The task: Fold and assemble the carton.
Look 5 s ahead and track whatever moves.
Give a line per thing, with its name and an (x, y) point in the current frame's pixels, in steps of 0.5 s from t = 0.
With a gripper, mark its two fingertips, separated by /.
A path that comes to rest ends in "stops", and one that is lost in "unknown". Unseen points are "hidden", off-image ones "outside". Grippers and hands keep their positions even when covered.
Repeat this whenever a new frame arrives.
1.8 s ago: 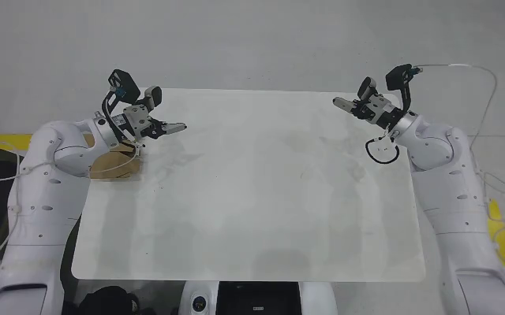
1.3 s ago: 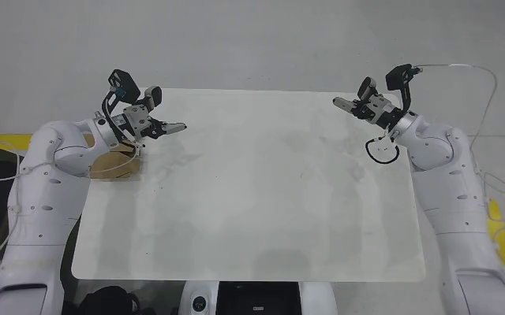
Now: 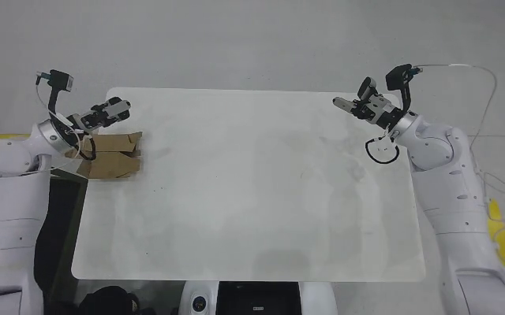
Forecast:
brown cardboard carton: (107, 155) (107, 155) (107, 155) (107, 155) (107, 155) (108, 153) (108, 139) (114, 116) (166, 111) (209, 115) (232, 137)
robot's left gripper: (125, 106)/(127, 104) (89, 102)/(83, 89) (52, 107)/(52, 91) (26, 125)/(41, 105) (50, 148)/(71, 128) (64, 154)/(81, 136) (73, 134)/(73, 134) (62, 90)/(62, 90) (127, 81)/(127, 81) (180, 70)/(180, 70) (223, 103)/(223, 103)

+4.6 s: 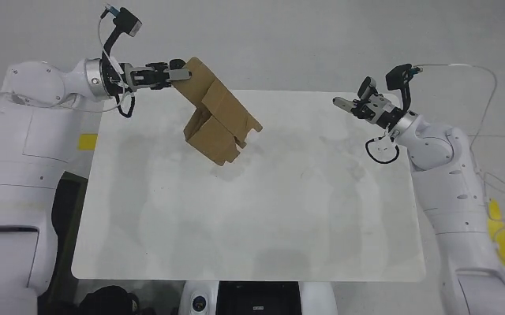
brown cardboard carton: (217, 116) (236, 142) (249, 163) (252, 175) (251, 176) (251, 177) (250, 176) (252, 168) (258, 140) (263, 117) (264, 113)
robot's left gripper: (192, 74)/(192, 74) (225, 108)/(225, 109) (235, 126)/(235, 126) (239, 134)/(239, 134) (239, 133)/(239, 133) (239, 135)/(239, 135) (241, 137)/(241, 137) (235, 121)/(230, 129) (220, 106)/(208, 114) (227, 122)/(220, 132) (231, 130)/(226, 140)
robot's right gripper: (334, 102)/(359, 83) (334, 102)/(359, 83) (322, 114)/(341, 93) (284, 145)/(287, 119) (262, 172)/(259, 142) (256, 177)/(252, 155) (247, 174)/(246, 171) (247, 168)/(247, 168) (262, 126)/(262, 125) (270, 103)/(270, 103) (270, 102)/(270, 102)

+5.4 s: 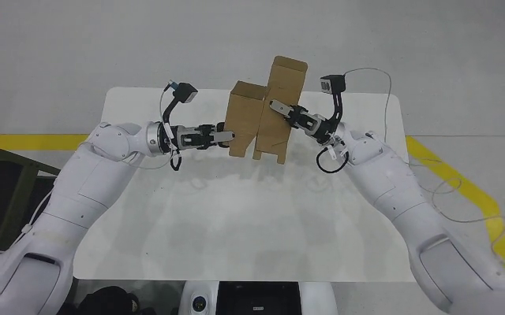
brown cardboard carton: (264, 113) (257, 112) (253, 141) (255, 166) (258, 179) (261, 172) (264, 158) (254, 135) (252, 130) (251, 132) (247, 135)
robot's left gripper: (235, 135)/(234, 136) (228, 131)/(228, 131) (221, 151)/(221, 151) (223, 176)/(223, 176) (225, 182)/(225, 182) (225, 183)/(225, 183) (220, 155)/(216, 151) (220, 145)/(211, 140) (218, 144)/(206, 136) (213, 136)/(198, 128) (211, 133)/(201, 124)
robot's right gripper: (271, 102)/(270, 102) (277, 105)/(271, 101) (290, 136)/(285, 131) (300, 149)/(293, 148) (290, 161)/(285, 159) (281, 166)/(281, 166) (288, 149)/(288, 149) (276, 131)/(276, 131) (275, 125)/(275, 125) (271, 129)/(271, 129) (267, 130)/(267, 130)

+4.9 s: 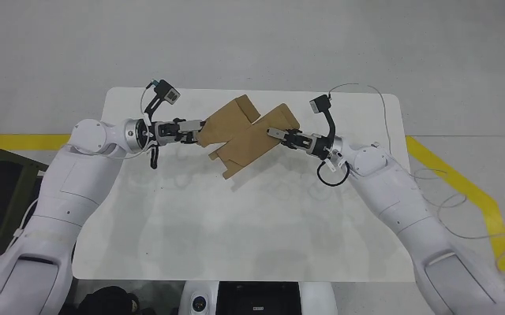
brown cardboard carton: (247, 135) (247, 135) (246, 135) (246, 135) (242, 136) (230, 143) (237, 160) (239, 167) (241, 169) (244, 168) (248, 169)
robot's left gripper: (212, 133)/(200, 124) (214, 134)/(208, 128) (213, 136)/(213, 135) (214, 136)/(215, 134) (214, 132)/(214, 132) (217, 143)/(217, 143) (224, 159)/(224, 159) (226, 165)/(226, 165) (227, 168)/(227, 168) stops
robot's right gripper: (267, 130)/(267, 130) (267, 130)/(267, 130) (267, 130)/(267, 130) (266, 131)/(266, 131) (270, 131)/(270, 131) (291, 140)/(287, 132) (267, 154)/(262, 147) (259, 158)/(257, 153) (252, 160)/(251, 155) (247, 162)/(246, 159) (243, 165)/(243, 163)

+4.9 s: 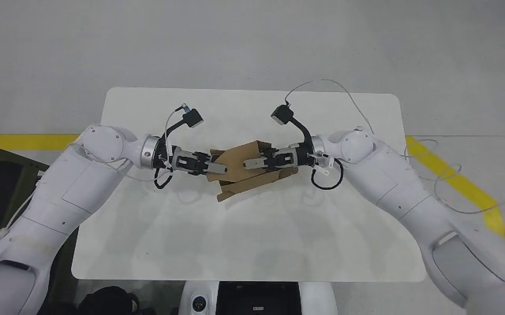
robot's left gripper: (227, 170)/(227, 170) (228, 173)/(228, 173) (221, 166)/(217, 167) (221, 166)/(206, 159) (224, 167)/(208, 161) (226, 171)/(212, 167) (222, 165)/(208, 157) (222, 165)/(208, 158) (222, 165)/(208, 158) (227, 167)/(214, 161) (228, 166)/(214, 162)
robot's right gripper: (244, 165)/(244, 162) (242, 166)/(242, 166) (244, 161)/(244, 161) (243, 155)/(243, 155) (233, 158)/(233, 158) (231, 160)/(232, 160) (234, 155)/(234, 155) (234, 155)/(234, 155) (234, 155)/(234, 155) (231, 156)/(231, 156) (230, 159)/(230, 158)

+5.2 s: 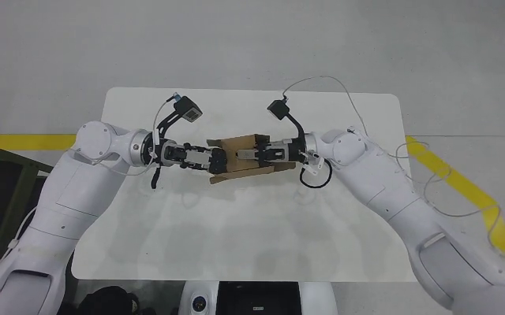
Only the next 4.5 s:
brown cardboard carton: (247, 158) (249, 162) (240, 175) (240, 172) (245, 154) (245, 146) (243, 139) (249, 142) (255, 146) (260, 148)
robot's left gripper: (225, 163)/(208, 160) (217, 158)/(197, 152) (214, 157)/(193, 150) (215, 157)/(194, 151) (220, 163)/(202, 159) (226, 171)/(209, 169) (229, 176)/(215, 174) (228, 171)/(212, 168) (221, 164)/(204, 160) (203, 154)/(195, 151)
robot's right gripper: (236, 154)/(236, 154) (240, 158)/(240, 158) (232, 173)/(232, 173) (231, 167)/(231, 167) (236, 149)/(236, 149) (239, 139)/(239, 139) (237, 137)/(237, 137) (229, 145)/(229, 145) (244, 141)/(244, 141) (258, 149)/(258, 149)

